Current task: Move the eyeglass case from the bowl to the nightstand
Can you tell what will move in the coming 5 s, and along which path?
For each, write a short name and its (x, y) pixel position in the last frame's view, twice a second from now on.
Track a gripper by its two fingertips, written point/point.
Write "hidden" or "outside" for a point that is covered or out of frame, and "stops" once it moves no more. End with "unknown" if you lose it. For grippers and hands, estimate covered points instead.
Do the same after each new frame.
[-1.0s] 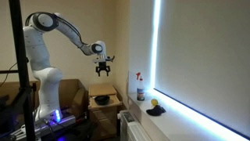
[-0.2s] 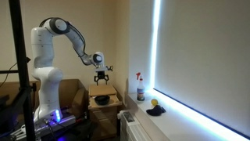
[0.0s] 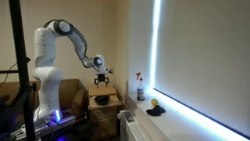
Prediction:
dark eyeglass case: (101, 99) (101, 99) (101, 99) (101, 99) (101, 99) (101, 99) (101, 99) (101, 98) (101, 97) (101, 88) (101, 82)
black two-finger gripper: (98, 88)/(107, 87) (95, 87)/(103, 87) (91, 88)/(99, 89) (92, 92)/(100, 92) (93, 94)/(101, 95) (96, 96)/(104, 96) (97, 98)/(104, 98) (98, 98)/(104, 98) (99, 96)/(104, 96) (99, 88)/(104, 88) (98, 82)/(103, 82)

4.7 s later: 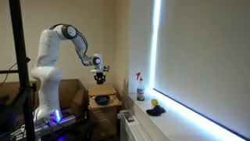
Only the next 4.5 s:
dark eyeglass case: (100, 82) (101, 81) (103, 82) (104, 82) (106, 82) (106, 85) (106, 87) (107, 89) stops
black two-finger gripper: (98, 83)/(103, 83) (99, 82)/(104, 82) (100, 83)/(105, 82) (102, 83)/(107, 83) (104, 84)/(108, 83) (104, 86)/(108, 86) (104, 88)/(109, 88) (105, 89)/(109, 89) stops

